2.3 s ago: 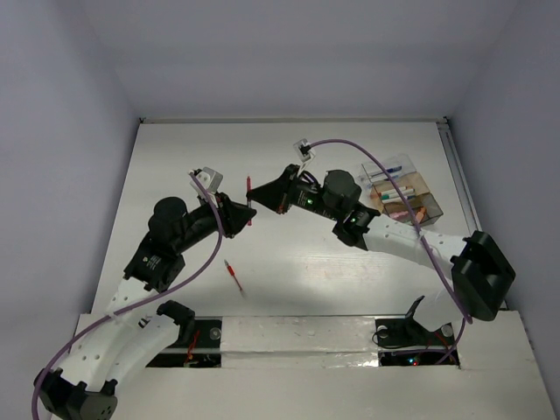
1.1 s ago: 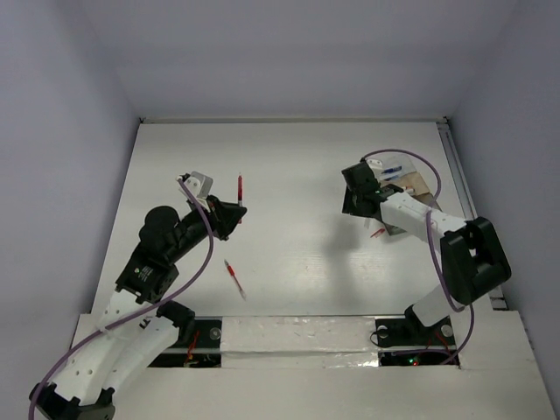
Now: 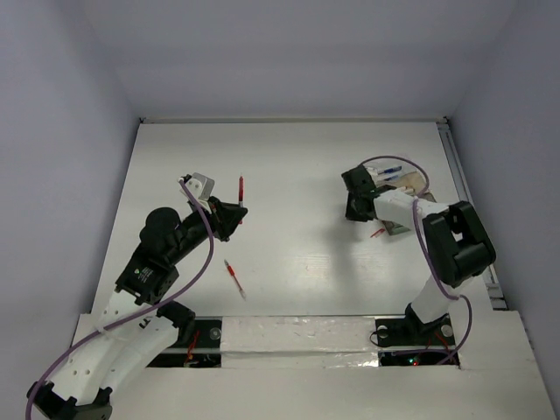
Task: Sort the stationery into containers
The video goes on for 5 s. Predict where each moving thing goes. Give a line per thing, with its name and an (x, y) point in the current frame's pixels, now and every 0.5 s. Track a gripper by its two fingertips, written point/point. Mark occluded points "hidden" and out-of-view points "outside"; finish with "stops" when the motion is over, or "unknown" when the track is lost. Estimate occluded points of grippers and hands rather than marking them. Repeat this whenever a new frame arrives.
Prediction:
slim red pen: (241, 199) (242, 199) (248, 201) (254, 204) (254, 203) (254, 203) (251, 201) (248, 202) (250, 206) (250, 203) (246, 190)
clear pen cap: (367, 222) hidden (278, 167) (265, 168) (258, 167) (256, 168) (252, 170) (251, 173) (253, 179) (252, 177) (244, 165)
robot's left gripper: (244, 207)/(245, 208) (243, 207)/(245, 208) (251, 211)/(253, 212) (256, 212)/(258, 213) (256, 212)/(257, 213) (255, 211)/(257, 212) (252, 209)/(254, 210) (249, 208)/(250, 209) (251, 213)/(252, 214) (254, 219)/(256, 220) (249, 181)/(250, 182)
robot's right gripper: (352, 217)/(353, 218) (303, 221)/(304, 221) (282, 177)/(283, 177) (264, 167)/(265, 167) (257, 166)/(258, 165) (255, 166)/(255, 166) (252, 169)/(253, 168) (246, 175)/(246, 174) (250, 181)/(250, 180) (251, 192)/(252, 191) (251, 259)/(251, 259)

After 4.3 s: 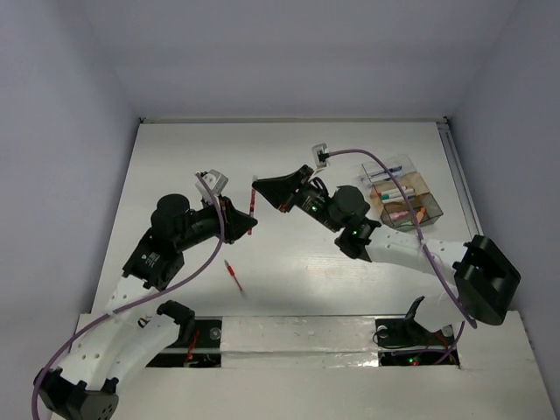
slim red pen: (252, 208) (248, 196) (243, 183) (251, 199) (253, 204) (254, 209) (256, 212) (258, 204) (266, 191) (356, 155) (387, 175)
clear pen cap: (255, 182) (247, 170) (240, 157) (249, 171) hidden hidden hidden (259, 172) (269, 166) (356, 126) hidden
robot's left gripper: (253, 216)/(255, 217) (252, 216)/(254, 216) (247, 182)/(249, 183) (256, 210)/(257, 211) (258, 214)/(259, 215) (257, 217)/(258, 218) (258, 220)/(259, 221) (261, 210)/(262, 211) (253, 205)/(266, 215) (237, 207)/(260, 221) (238, 209)/(260, 223)
robot's right gripper: (251, 187)/(252, 187) (252, 208)/(252, 208) (266, 241)/(271, 237) (256, 183)/(271, 167) (243, 176)/(248, 171) (245, 184)/(246, 183) (250, 188)/(251, 187) (243, 200)/(245, 199) (260, 181)/(261, 180) (382, 148)/(383, 149) (389, 166)/(390, 167)

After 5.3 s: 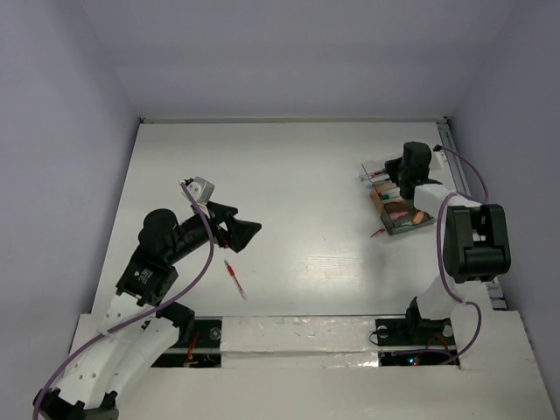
clear pen with red grip: (235, 279) (235, 279) (235, 279) (235, 279) (235, 279) (257, 255) (269, 227) (243, 191) (239, 198) (236, 203) (233, 207)
robot's left gripper: (238, 209)/(260, 224) (238, 209)/(260, 224) (235, 208)/(258, 221) (197, 195)/(229, 200) (161, 188)/(197, 187) (152, 192)/(189, 190) (207, 201)/(237, 210) (235, 211)/(255, 219) (240, 211)/(252, 216) (241, 212)/(243, 213) (236, 216)/(238, 216)
robot's right gripper: (389, 162)/(390, 164) (389, 159)/(392, 167) (385, 158)/(390, 166) (272, 221)/(281, 218) (222, 273)/(233, 262) (229, 271)/(229, 271) (274, 202)/(274, 202) (241, 180)/(241, 180) (236, 189)/(236, 189) (236, 191)/(241, 188) (327, 202)/(337, 205)

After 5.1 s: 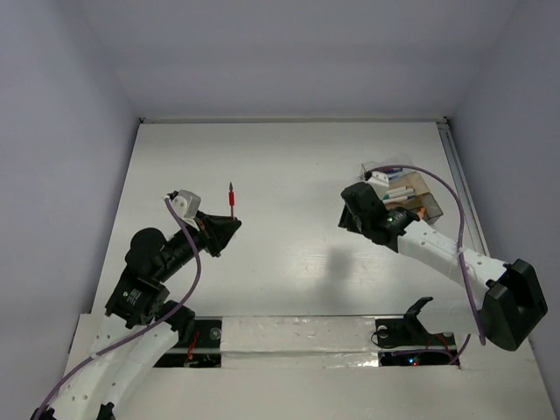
clear pen with red grip: (232, 208) (239, 218) (244, 226) (245, 225) (249, 226) (249, 226) (247, 224) (247, 223) (249, 222) (255, 221) (254, 221)
red pen cap: hidden hidden hidden hidden hidden hidden hidden hidden (330, 228) (307, 197) (265, 187)
robot's left gripper: (238, 219)/(240, 220) (247, 231)/(249, 233) (250, 235)/(251, 237) (251, 235)/(253, 236) (253, 236)/(255, 238) (255, 237)/(256, 238) (253, 235)/(254, 236) (252, 232)/(253, 233) (253, 232)/(255, 233) (259, 234)/(260, 235) (259, 234)/(261, 235)
robot's right gripper: (343, 216)/(354, 219) (375, 232)/(385, 237) (376, 233)/(382, 236) (368, 220)/(384, 229) (373, 226)/(386, 235) (380, 230)/(383, 232) (337, 227)/(342, 229) (330, 226)/(339, 228) (334, 221)/(334, 221) (309, 187)/(309, 187) (251, 175)/(251, 175)

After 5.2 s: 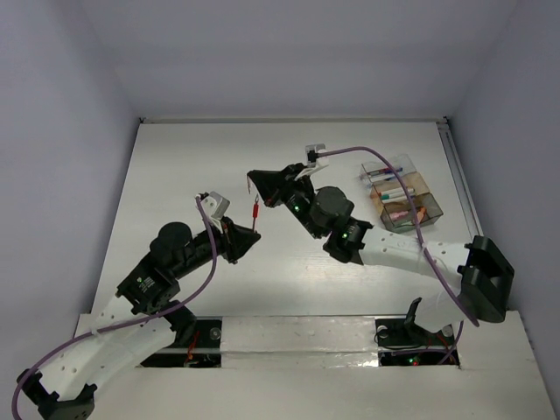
clear pen with red grip: (254, 220) (250, 219) (247, 218) (247, 217) (248, 219) (248, 218) (247, 218) (246, 216) (247, 218) (251, 226) (250, 231)
red pen cap: (248, 183) (248, 183) (248, 183) (248, 184) (243, 189) (245, 187) (246, 185) (244, 189) (246, 195) (253, 205) (252, 210)
robot's left gripper: (258, 233)/(260, 234) (256, 230)/(257, 231) (252, 229)/(254, 230) (252, 228)/(254, 229) (254, 230)/(255, 231) (254, 230)/(255, 231) (252, 229)/(254, 230) (250, 227)/(252, 228) (251, 228)/(252, 229) (255, 237)/(257, 238) (255, 245)/(256, 246)
robot's right gripper: (251, 170)/(251, 170) (252, 168)/(252, 168) (251, 170)/(251, 170) (249, 173)/(249, 173) (246, 175)/(246, 175) (247, 172)/(247, 172) (250, 172)/(250, 172) (247, 176)/(247, 176) (246, 185)/(246, 185) (252, 200)/(252, 200) (256, 208)/(256, 208)

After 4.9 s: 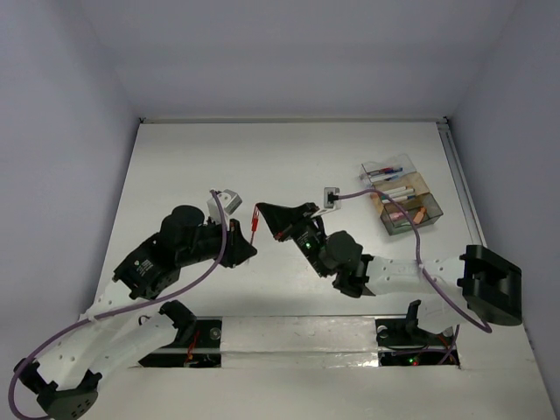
clear pen with red grip: (252, 236) (242, 211) (232, 176) (260, 224) (263, 225) (312, 182) (394, 159) (388, 166) (386, 174) stops
red pen cap: (255, 214) (237, 192) (217, 159) (255, 207) (257, 206) (318, 164) (410, 145) hidden hidden hidden (396, 171)
robot's left gripper: (254, 246)/(255, 247) (251, 224)/(253, 225) (249, 182)/(251, 184) (269, 236)/(270, 237) (272, 237)/(273, 238) (253, 224)/(267, 239) (234, 220)/(258, 240) (229, 218)/(255, 235) (229, 218)/(255, 235) (217, 214)/(245, 228) (154, 194)/(187, 205)
robot's right gripper: (256, 209)/(256, 209) (245, 224)/(245, 224) (266, 261)/(269, 260) (265, 210)/(278, 193) (253, 220)/(256, 215) (320, 159)/(320, 159) (399, 155)/(399, 155) (395, 155)/(395, 156) (387, 153)/(399, 167) (391, 137)/(409, 156) (409, 181)/(427, 174)

